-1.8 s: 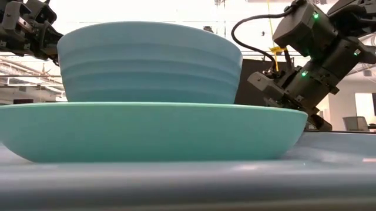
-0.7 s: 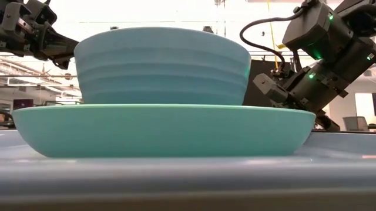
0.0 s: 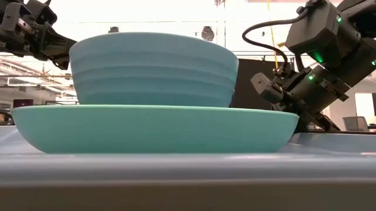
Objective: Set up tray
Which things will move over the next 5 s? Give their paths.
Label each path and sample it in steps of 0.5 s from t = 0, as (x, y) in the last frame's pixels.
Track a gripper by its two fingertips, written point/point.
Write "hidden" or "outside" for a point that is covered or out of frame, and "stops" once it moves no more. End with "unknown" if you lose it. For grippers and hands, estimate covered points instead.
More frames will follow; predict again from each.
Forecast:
blue ribbed bowl: (154, 85) (153, 86) (151, 88) (151, 88) (148, 88) (145, 88) (145, 88) (145, 88) (145, 88) (137, 86) (137, 86)
green plate: (154, 129) (154, 128) (153, 128) (152, 127) (148, 128) (145, 128) (145, 128) (145, 128) (145, 128) (136, 128) (136, 128)
robot's right gripper: (278, 152)/(278, 152) (272, 148)/(272, 148) (270, 147)/(270, 147) (272, 149)/(272, 149) (256, 139)/(256, 139) (239, 111)/(239, 111) (240, 125)/(240, 125) (244, 129)/(244, 129) (249, 133)/(249, 133) (250, 133)/(250, 133) (215, 93)/(215, 93)

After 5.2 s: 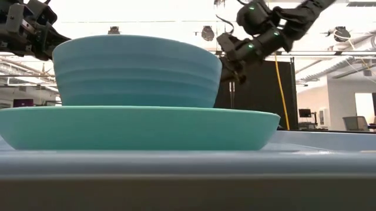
pink cup: hidden hidden hidden hidden hidden hidden hidden hidden hidden (234, 101) (258, 105)
robot's left gripper: (89, 50)/(88, 48) (91, 50)/(90, 49) (92, 47)/(91, 45) (92, 48)/(91, 46) (92, 48)/(91, 46) (92, 48)/(91, 47) (92, 49)/(91, 47) (92, 51)/(91, 49) (90, 60)/(89, 58) (85, 61)/(83, 59) (85, 61)/(83, 59)
robot's right gripper: (203, 82)/(203, 82) (171, 83)/(172, 85) (159, 85)/(162, 87) (159, 96)/(161, 97) (158, 98)/(161, 98) (158, 105)/(159, 105) (166, 89)/(166, 89) (178, 63)/(178, 63) (202, 78)/(202, 78) (231, 81)/(231, 81) (251, 86)/(251, 86)

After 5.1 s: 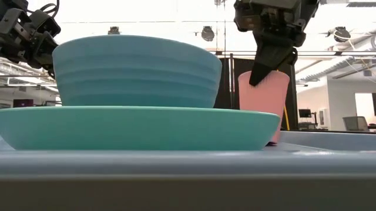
robot's left gripper: (85, 62)/(83, 60) (85, 63)/(83, 61) (85, 63)/(83, 61) (84, 63)/(83, 61) (84, 63)/(83, 61) (84, 63)/(83, 61) (84, 63)/(83, 61) (85, 59)/(83, 56) (68, 50)/(65, 46) (57, 56)/(57, 56) (56, 49)/(56, 48)
robot's right gripper: (249, 84)/(249, 84) (252, 85)/(252, 85) (255, 90)/(255, 90) (253, 89)/(254, 90) (249, 86)/(251, 90) (249, 86)/(251, 90) (246, 67)/(247, 73) (205, 28)/(208, 35) outside/(187, 7) (188, 20)/(189, 26) (190, 30)/(191, 35)

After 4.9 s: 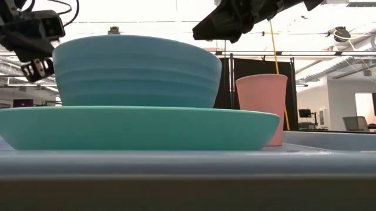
robot's left gripper: (56, 55)/(56, 54) (31, 72)/(31, 72) outside outside (4, 132)/outside (4, 142)/outside (3, 146)/outside outside outside outside (37, 78)/(36, 77)
robot's right gripper: (190, 30)/(191, 35) (188, 27)/(188, 31) (185, 24)/(185, 29) (185, 21)/(185, 26) (185, 18)/(184, 24) (187, 23)/(186, 29) (188, 23)/(187, 30) (188, 23)/(187, 30) (187, 22)/(186, 29) (188, 21)/(187, 28) (188, 15)/(187, 22)

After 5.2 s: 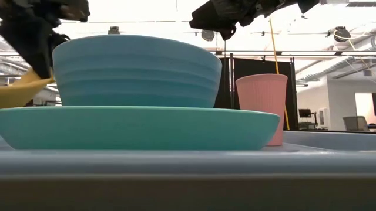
blue ribbed bowl: (137, 86) (137, 86) (137, 86) (137, 86) (137, 86) (137, 86) (137, 86) (137, 86) (144, 85) (149, 83) (150, 83)
green plate: (136, 128) (136, 128) (136, 128) (136, 128) (136, 128) (136, 128) (136, 128) (136, 128) (142, 129) (147, 130) (149, 130)
yellow cloth napkin: (21, 92) (32, 96) hidden (35, 140) (34, 140) (33, 141) (32, 141) (32, 141) (30, 144) (29, 146) (28, 147)
robot's left gripper: (52, 79)/(51, 79) (71, 101)/(70, 101) (80, 128)/(79, 128) (93, 128)/(92, 128) (92, 128)/(89, 128) (79, 110)/(76, 108) (21, 99)/(8, 92) (16, 124)/(16, 123) (12, 152)/(11, 152) (4, 156)/(3, 155) outside

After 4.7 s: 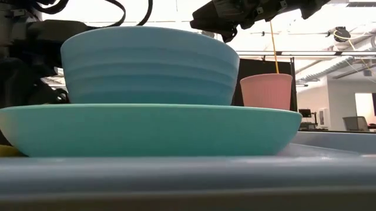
blue ribbed bowl: (150, 83) (150, 83) (158, 83) (165, 83) (171, 83) (173, 83) (184, 82) (201, 80) (205, 80) stops
green plate: (149, 130) (149, 130) (158, 130) (165, 130) (172, 130) (176, 130) (188, 132) (209, 137) (213, 137) stops
light blue tray: (189, 172) (189, 172) (189, 172) (189, 172) (189, 172) (189, 172) (192, 173) (197, 175) stops
pink cup: (266, 109) (266, 109) (266, 109) (266, 109) (266, 109) (266, 109) (269, 109) (275, 109) stops
robot's left gripper: outside outside outside (15, 149)/(14, 149) (37, 140)/(36, 140) (34, 138)/(31, 138) (26, 151)/(25, 151) (30, 157)/(29, 157) (42, 153)/(40, 153) (37, 152)/(34, 151) (56, 147)/(53, 146)

